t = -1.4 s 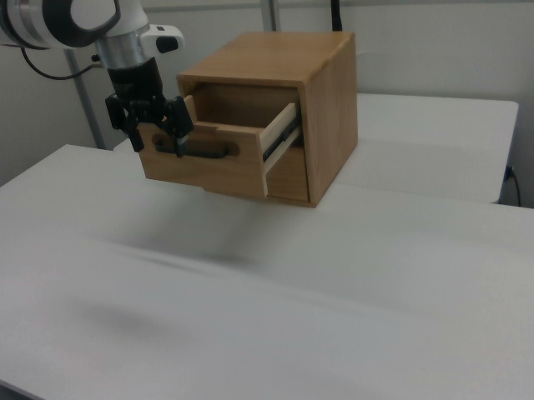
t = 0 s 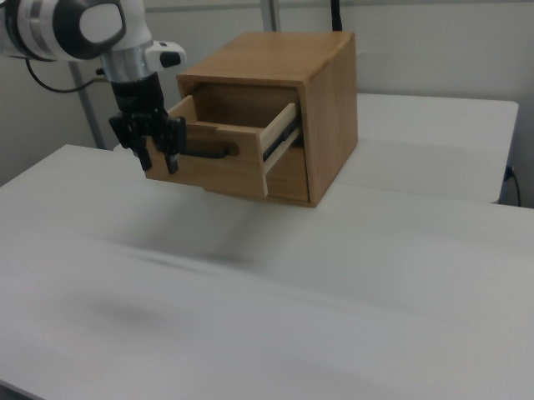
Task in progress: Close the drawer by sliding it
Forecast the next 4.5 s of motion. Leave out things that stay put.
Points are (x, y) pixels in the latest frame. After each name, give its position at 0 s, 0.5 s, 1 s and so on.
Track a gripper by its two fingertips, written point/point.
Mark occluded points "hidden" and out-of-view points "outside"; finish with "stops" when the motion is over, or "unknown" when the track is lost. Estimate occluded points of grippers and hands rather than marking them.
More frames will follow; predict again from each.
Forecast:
wooden drawer with black handle: (216, 145) (216, 145) (219, 142) (228, 132) (238, 121) (242, 117) (244, 113) stops
gripper: (175, 171)/(150, 169) (171, 171)/(165, 170) (185, 159)/(180, 158) (204, 145)/(199, 143) (226, 131)/(222, 129) (233, 121)/(230, 120) (228, 114)/(225, 113) (178, 133)/(174, 132) (144, 152)/(134, 147) (171, 162)/(141, 152)

